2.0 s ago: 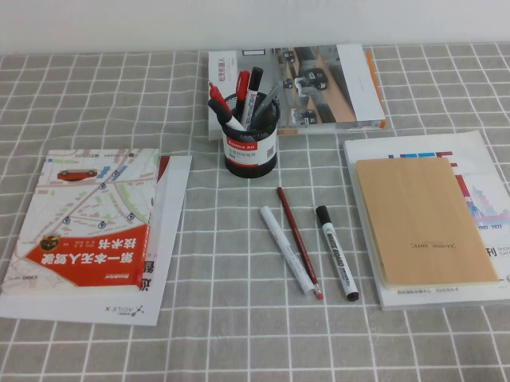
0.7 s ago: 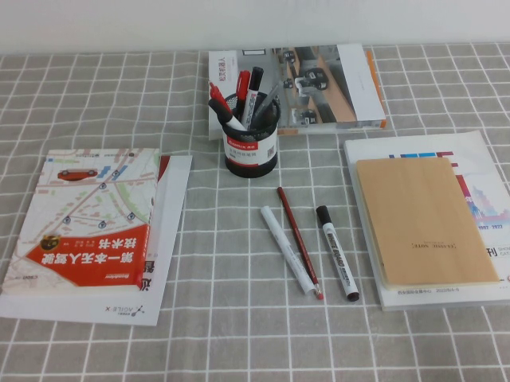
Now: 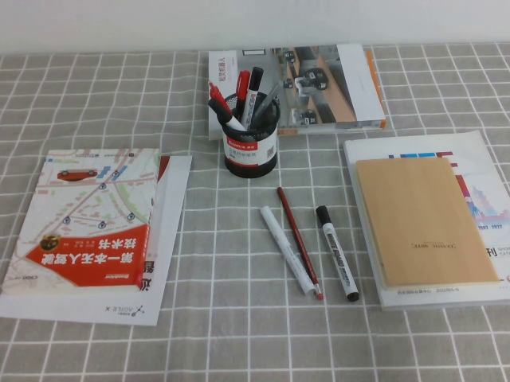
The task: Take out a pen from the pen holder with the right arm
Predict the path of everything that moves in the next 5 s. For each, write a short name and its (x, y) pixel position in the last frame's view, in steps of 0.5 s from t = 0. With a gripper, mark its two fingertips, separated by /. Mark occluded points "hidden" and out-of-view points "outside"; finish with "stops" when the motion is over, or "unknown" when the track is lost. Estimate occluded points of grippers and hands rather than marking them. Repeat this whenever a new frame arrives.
black robot gripper: outside (398, 201)/(397, 189) (253, 199)/(255, 159) (226, 174)/(243, 138) (206, 154)/(231, 118) (203, 142)/(230, 109) (210, 135)/(235, 103) (213, 129)/(237, 99) (215, 125)/(233, 102) (218, 119)/(228, 107) (218, 117)/(227, 108)

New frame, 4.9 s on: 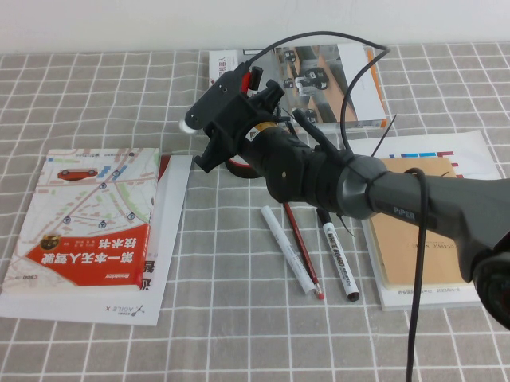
white marker with black cap: hidden hidden (245, 86) (262, 17) (296, 135) (329, 252) (300, 255) (266, 254) (261, 254) (265, 255) (256, 258)
black robot gripper: (218, 118)/(228, 109) (214, 113)/(224, 104) (223, 66)/(234, 58) outside outside (296, 213)/(310, 206) (276, 214)/(291, 208) (242, 218)/(257, 213) (238, 223)/(252, 216) (240, 223)/(259, 215) (236, 213)/(270, 201)

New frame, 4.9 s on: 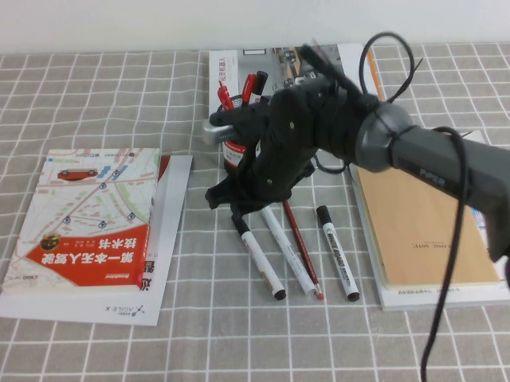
white marker with black cap: (258, 257) (248, 260) stops
black robot gripper: (234, 216)/(264, 203) (243, 201)/(296, 192) (435, 274)/(448, 263) outside outside outside outside outside outside outside outside

